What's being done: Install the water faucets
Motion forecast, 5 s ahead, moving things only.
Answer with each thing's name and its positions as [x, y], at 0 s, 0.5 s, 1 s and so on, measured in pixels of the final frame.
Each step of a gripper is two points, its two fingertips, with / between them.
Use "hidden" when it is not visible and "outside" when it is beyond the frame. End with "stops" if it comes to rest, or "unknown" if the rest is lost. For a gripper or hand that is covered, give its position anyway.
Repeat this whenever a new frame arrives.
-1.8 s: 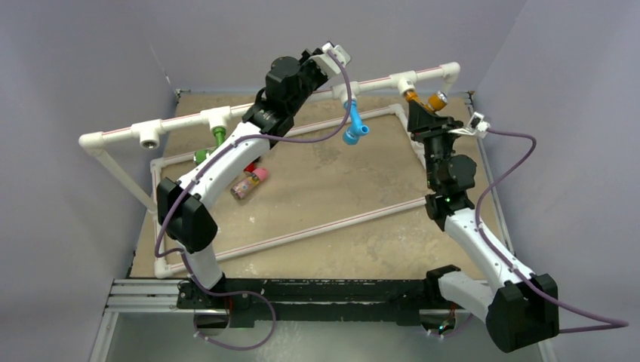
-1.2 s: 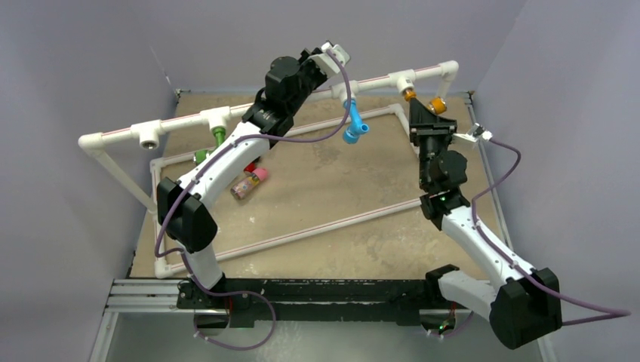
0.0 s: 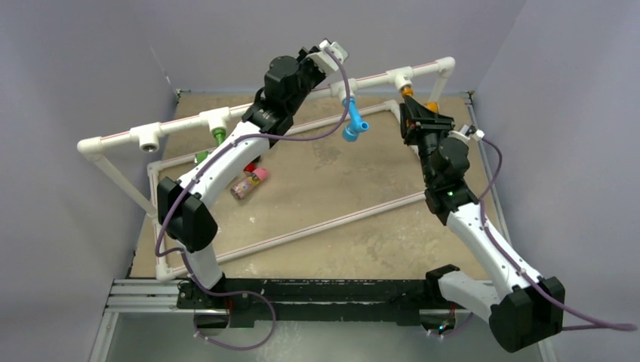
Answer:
orange faucet: [418, 104] [415, 109] [409, 112] [402, 115] [351, 163] [322, 191] [306, 195] [307, 197] [309, 200] [311, 202] [317, 201]
robot's left gripper: [319, 56]/[320, 57] [332, 52]/[333, 53] [317, 15]/[318, 16] [266, 72]/[270, 76] [294, 194]/[299, 211] [296, 212]/[296, 230] [296, 209]/[296, 223] [296, 207]/[297, 212] stops
robot's right gripper: [404, 97]/[401, 103] [422, 109]/[422, 114] [418, 109]/[426, 109] [387, 118]/[392, 110] [341, 184]/[340, 176] [312, 212]/[310, 205] [296, 212]/[296, 205] [298, 213]/[298, 206] [313, 223]/[311, 205] [311, 219]/[310, 206] [315, 212]/[315, 206]

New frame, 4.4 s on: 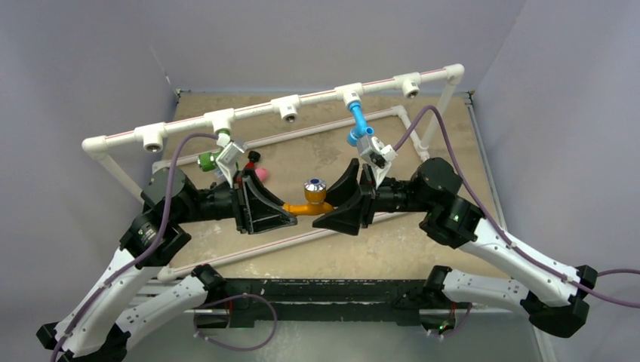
orange faucet: [310, 202] [316, 201] [320, 183] [311, 161] [314, 147] [305, 144] [297, 137] [300, 135] [309, 134] [301, 133] [301, 134]
robot's left gripper: [297, 212]/[297, 216] [298, 211]/[298, 217] [265, 121]/[280, 133] [210, 80]/[226, 84] [206, 86]/[208, 86] [204, 98]/[206, 98] [203, 99]/[205, 99] [206, 98]/[207, 98] stops
robot's right gripper: [312, 221]/[310, 204] [313, 212]/[313, 207] [323, 187]/[325, 182] [307, 169]/[313, 166] [310, 156]/[317, 154] [300, 158]/[307, 155] [293, 145]/[300, 142] [297, 143]/[304, 141] [304, 141]/[312, 140] [296, 140]/[303, 138] [294, 141]/[302, 140]

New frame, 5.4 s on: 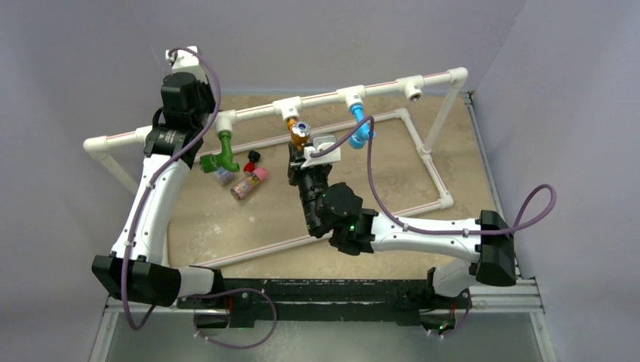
orange faucet: [299, 134] [296, 130] [292, 130] [297, 130] [307, 128] stops
white pipe frame: [280, 157] [278, 152] [277, 148] stops
blue faucet: [360, 127] [359, 120] [358, 112] [360, 108] stops
robot's right gripper: [292, 140]/[300, 139] [290, 132]/[297, 132] [280, 135]/[284, 137] [282, 138]/[284, 140] [301, 138]/[304, 140] [303, 135]/[308, 136] [302, 132]/[307, 133] [302, 129]/[307, 130] [299, 128]/[301, 131] [296, 123]/[296, 130] [299, 119]/[301, 132]

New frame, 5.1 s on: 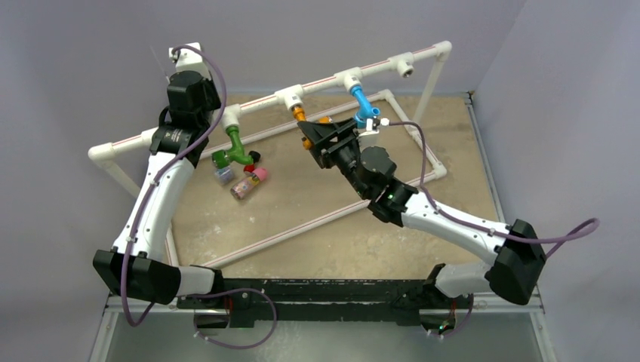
orange faucet: [308, 126] [318, 138] stops
white pipe frame: [279, 145] [288, 153] stops
blue faucet: [364, 107] [373, 122] stops
robot's left gripper: [213, 93]/[215, 92] [222, 97]/[224, 96] stops
robot's right gripper: [301, 121]/[305, 135] [335, 125]/[352, 127] [335, 149]/[359, 123] [323, 163]/[335, 136] [312, 149]/[315, 132] [305, 140]/[306, 136] [299, 136]/[308, 130] [317, 113]/[317, 113] [327, 107]/[337, 108] [328, 139]/[351, 117] [308, 171]/[321, 149]

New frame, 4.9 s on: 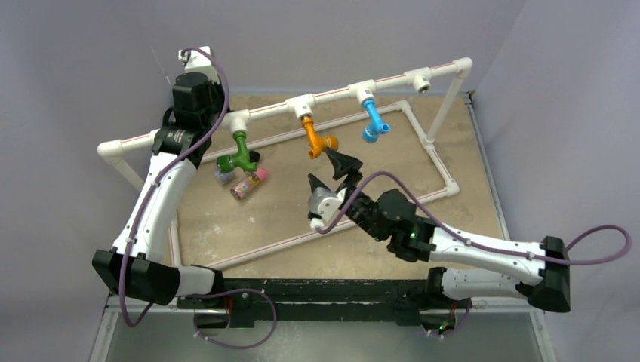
white pipe frame: [289, 153] [289, 153] [289, 152] [289, 151] [288, 151] [293, 151] [300, 152] stops
green faucet: [238, 156] [238, 156] [238, 155] [238, 155] [237, 154] [243, 155] [251, 155] stops
blue faucet: [375, 122] [375, 122] [374, 121] [374, 120] [373, 119] [379, 119] [386, 120] stops
robot's right gripper: [309, 172]/[324, 148] [308, 155]/[321, 140] [317, 136]/[319, 134] [308, 137]/[316, 133] [303, 134]/[309, 134] [302, 131]/[304, 134] [327, 122]/[334, 130] [348, 132]/[370, 133] [362, 130]/[390, 107] [331, 166]/[341, 137] [325, 160]/[327, 140]

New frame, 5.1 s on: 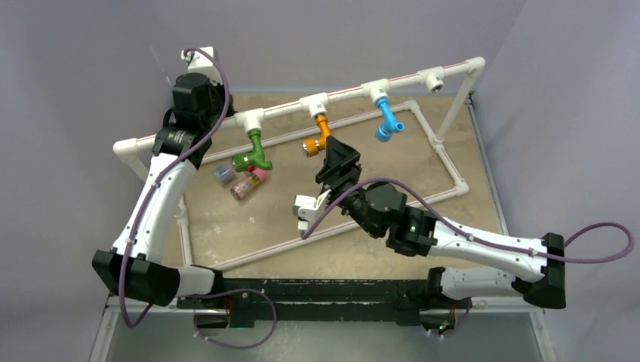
orange faucet: [322, 140] [320, 139] [322, 135] [329, 127] [330, 130] [332, 134] stops
robot's right gripper: [324, 158]/[326, 138] [315, 144]/[316, 136] [314, 143]/[322, 134] [323, 129]/[334, 127] [330, 126]/[333, 130] [340, 130]/[351, 137] [347, 135]/[374, 121] [349, 145]/[362, 119] [333, 148]/[332, 127] [327, 141]/[325, 130] [325, 138]/[326, 131]

